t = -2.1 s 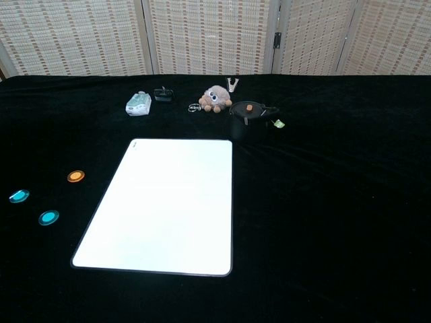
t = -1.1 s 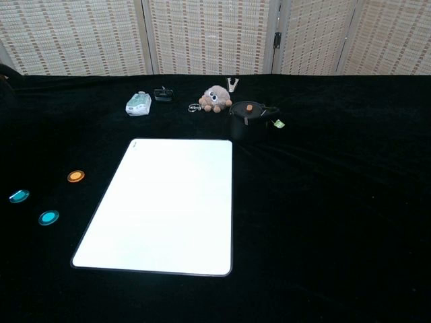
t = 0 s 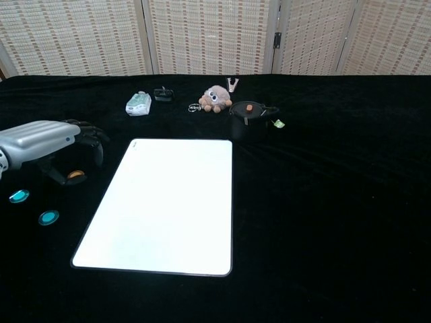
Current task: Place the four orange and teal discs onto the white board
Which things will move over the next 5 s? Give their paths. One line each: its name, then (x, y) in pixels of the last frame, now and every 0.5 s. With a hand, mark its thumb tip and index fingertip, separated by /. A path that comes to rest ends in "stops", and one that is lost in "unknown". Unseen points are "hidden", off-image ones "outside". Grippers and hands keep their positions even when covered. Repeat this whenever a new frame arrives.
orange disc: (76, 176) (76, 176) (76, 176) (86, 171) (116, 164) (135, 165) (138, 170) stops
silver and black robot hand: (85, 178)/(99, 165) (75, 183)/(88, 168) (72, 183)/(84, 170) (82, 178)/(93, 165) (112, 171)/(125, 159) (98, 175)/(112, 161) (46, 185)/(62, 169) (8, 214)/(21, 198) (0, 238)/(5, 222) (0, 241)/(2, 226) (0, 240)/(2, 226)

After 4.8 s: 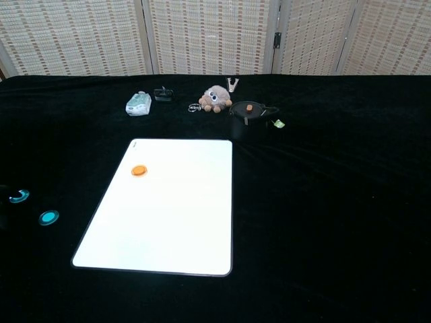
orange disc: hidden hidden (0, 207) (65, 177) (139, 164) (170, 166) (168, 169) (169, 174) stops
silver and black robot hand: (0, 242)/(3, 228) (0, 237)/(0, 222) (0, 219)/(8, 205) (63, 187)/(77, 173) (137, 174)/(150, 162) (168, 174)/(181, 164) (167, 175)/(179, 165) (146, 169)/(164, 155) (60, 169)/(74, 155) (17, 195)/(33, 180) (15, 203)/(31, 188)

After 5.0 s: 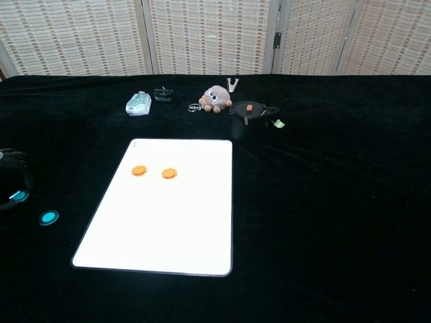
teal disc: (20, 196) (20, 196) (29, 182) (96, 177) (125, 193) (131, 198) stops
teal disc: (48, 217) (48, 217) (48, 217) (48, 217) (48, 217) (48, 217) (48, 217) (48, 217) (49, 217) (49, 217) (53, 209)
silver and black robot hand: (15, 203)/(31, 188) (15, 205)/(29, 190) (24, 191)/(38, 177) (91, 186)/(106, 172) (121, 203)/(135, 188) (125, 204)/(151, 175) (69, 199)/(89, 180) (36, 222)/(58, 203) (41, 225)/(61, 206) (45, 227)/(62, 208) (49, 218)/(63, 203)

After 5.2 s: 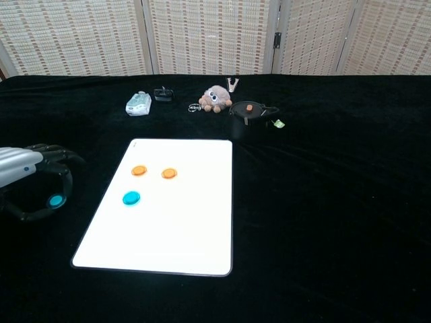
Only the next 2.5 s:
teal disc: (57, 201) (126, 181) (162, 194) (161, 199) stops
silver and black robot hand: (52, 211)/(67, 195) (121, 192)/(137, 177) (158, 204)/(172, 190) (156, 208)/(170, 195) (149, 180)/(175, 146) (16, 114)/(35, 75)

